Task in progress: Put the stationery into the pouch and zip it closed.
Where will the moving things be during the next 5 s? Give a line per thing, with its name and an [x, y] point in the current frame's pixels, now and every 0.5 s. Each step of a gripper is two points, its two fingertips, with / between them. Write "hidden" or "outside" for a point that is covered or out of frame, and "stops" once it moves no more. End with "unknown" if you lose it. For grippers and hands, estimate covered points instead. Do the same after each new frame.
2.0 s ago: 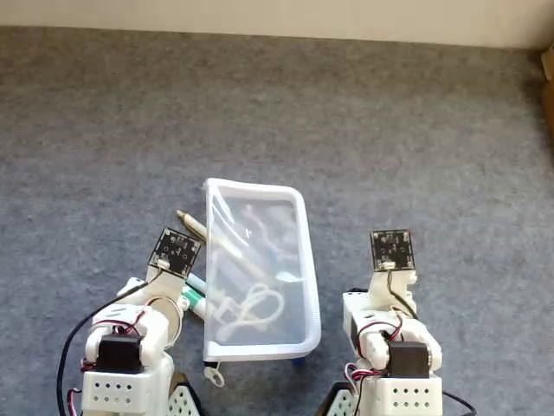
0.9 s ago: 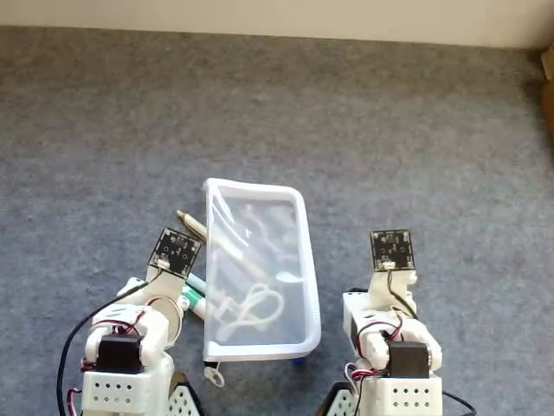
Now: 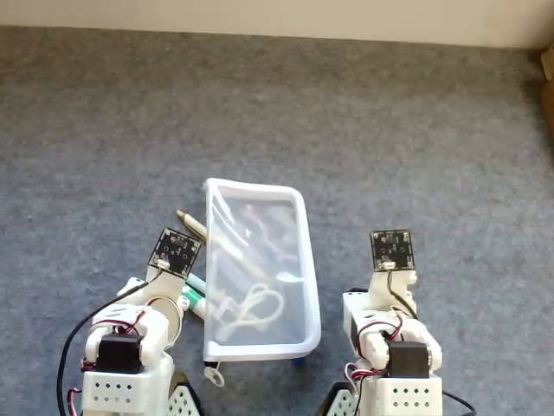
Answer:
translucent zipper pouch: [261, 271] [261, 271] [261, 271] [261, 271] [261, 271] [261, 271] [261, 272] [263, 275] [265, 266] [268, 238] [271, 206]
left gripper: [156, 292]/[163, 294] [156, 292]/[163, 294] [134, 286]/[143, 287] [128, 285]/[147, 284] [124, 284]/[161, 279] [116, 284]/[154, 277] stops
right gripper: [357, 292]/[364, 291] [357, 292]/[364, 291] [366, 273]/[374, 270] [341, 279]/[349, 273] [301, 321]/[310, 300] [267, 356]/[288, 297] [261, 344]/[280, 290] [267, 351]/[283, 301] [263, 351]/[277, 304] [263, 312]/[281, 268] [264, 276]/[285, 233]

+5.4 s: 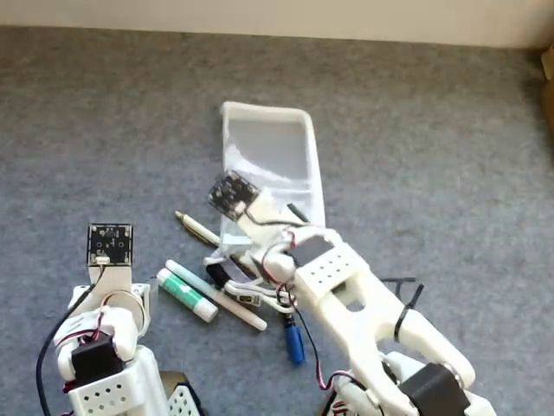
right gripper: [265, 247]/[289, 205] [255, 260]/[285, 214] [241, 273]/[270, 227] [225, 283]/[244, 239] [220, 279]/[241, 247] [216, 272]/[234, 249] [216, 269]/[228, 254] [216, 267]/[224, 257] [216, 265]/[222, 258] [216, 262]/[222, 255] [218, 256]/[225, 249]

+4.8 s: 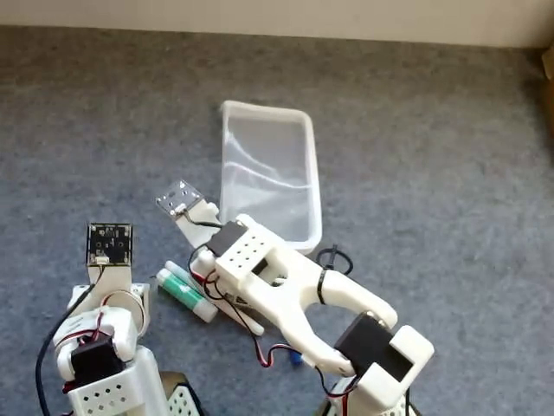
translucent zipper pouch: [270, 179] [272, 173] [275, 170] [277, 174] [277, 177] [271, 177] [264, 179] [255, 182] [247, 185] [244, 185] [254, 186]
coiled white cable: [255, 284] [259, 274] [264, 267] [272, 272] [273, 275] [272, 279] [282, 280] [299, 279] [317, 278] [340, 270] [351, 275]
left gripper: [116, 284]/[154, 277] [116, 277]/[166, 269] [123, 266]/[186, 259] [149, 248]/[222, 248] [162, 240]/[234, 243] [169, 233]/[225, 235] [171, 230]/[213, 231] [171, 229]/[197, 229] [171, 228]/[182, 227] [170, 228]/[178, 226] [169, 226]/[198, 229]
right gripper: [216, 260]/[222, 253] [223, 250]/[230, 243] [230, 243]/[237, 236] [235, 246]/[242, 239] [237, 250]/[244, 243] [237, 256]/[243, 249] [247, 258]/[253, 251] [264, 257]/[270, 249] [281, 257]/[287, 248] [303, 249]/[310, 241] [315, 249]/[322, 242]

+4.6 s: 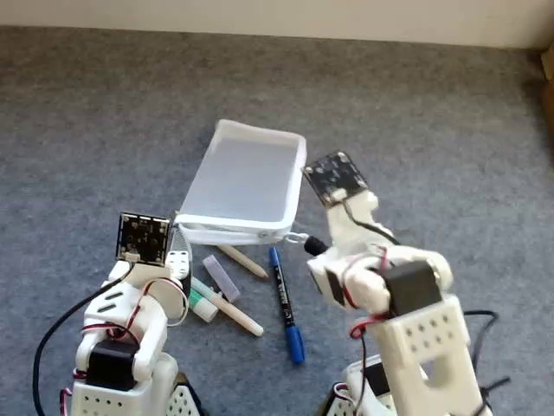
translucent zipper pouch: [244, 185] [257, 186] [263, 190] [262, 196] [253, 208] [220, 211] [187, 208] [174, 210] [136, 215] stops
coiled white cable: [345, 269] [353, 276] [351, 285] [348, 291] [340, 317] [309, 321] [276, 306] [274, 297] [242, 276] [241, 276] [238, 278]
left gripper: [170, 228]/[177, 225] [168, 226]/[203, 230] [169, 224]/[212, 233] [178, 229]/[204, 236] [180, 243]/[190, 246] [154, 243]/[162, 244] [125, 234]/[133, 233] [109, 222]/[117, 221] [77, 232]/[85, 230] stops
right gripper: [307, 247]/[314, 239] [317, 250]/[324, 242] [313, 258]/[321, 250] [308, 264]/[315, 255] [311, 282]/[320, 268] [308, 282]/[318, 268] [301, 268]/[311, 258] [293, 257]/[303, 249] [289, 248]/[303, 240] [269, 263]/[299, 249] [267, 270]/[296, 257]

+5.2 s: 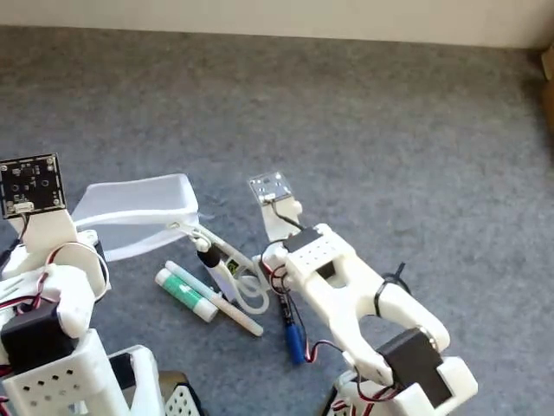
translucent zipper pouch: [134, 216] [134, 216] [133, 218] [133, 218] [134, 217] [137, 216] [142, 215] [145, 214] [142, 209] [133, 193] [137, 174]
coiled white cable: [236, 279] [236, 279] [236, 281] [236, 281] [236, 281] hidden hidden hidden hidden hidden [246, 211]
blue marker: [287, 306] [290, 305] [290, 290] [286, 271] [269, 256] [192, 233] [139, 209] [123, 201] [129, 198] [131, 191] [141, 179]
left gripper: [76, 234]/[84, 231] [76, 234]/[84, 231] [75, 237]/[83, 234] [75, 237]/[83, 234] [76, 236]/[84, 234] [80, 236]/[88, 233] [87, 235]/[95, 232] [90, 232]/[98, 230] [85, 223]/[93, 221] [72, 193]/[80, 190] [75, 172]/[83, 169]
right gripper: [266, 272]/[294, 260] [274, 270]/[285, 264] [266, 257]/[277, 251] [270, 238]/[281, 231] [255, 227]/[268, 219] [181, 214]/[195, 202] [128, 194]/[142, 181] [104, 189]/[117, 177] [109, 191]/[121, 178] [113, 188]/[124, 175] [123, 183]/[135, 166]

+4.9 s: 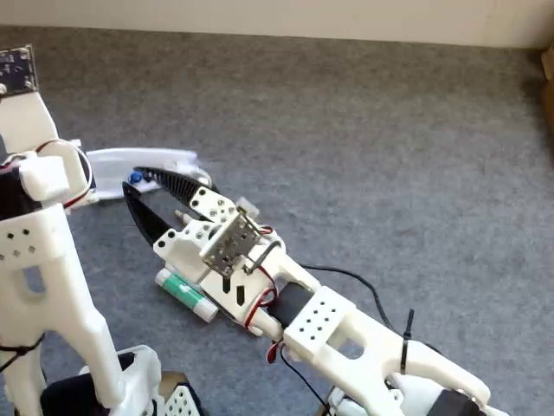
translucent zipper pouch: [138, 175] [136, 169] [111, 171] [81, 176] [62, 179] stops
coiled white cable: [245, 214] [248, 200] [223, 190] [192, 182] [171, 180] [163, 180] [158, 176] [158, 175] [156, 177] [145, 182] [135, 186]
left gripper: [75, 172]/[83, 170] [73, 169]/[81, 166] [51, 179]/[59, 175] [25, 192]/[31, 188] [9, 201]/[15, 196] stops
right gripper: [124, 182]/[134, 168] [121, 185]/[140, 159] [143, 200]/[164, 171] [170, 217]/[192, 189] [190, 238]/[213, 210] [197, 255]/[219, 227] [200, 257]/[219, 232] [205, 251]/[215, 238] [205, 245]/[212, 236] [197, 242]/[203, 232] [188, 240]/[194, 229]

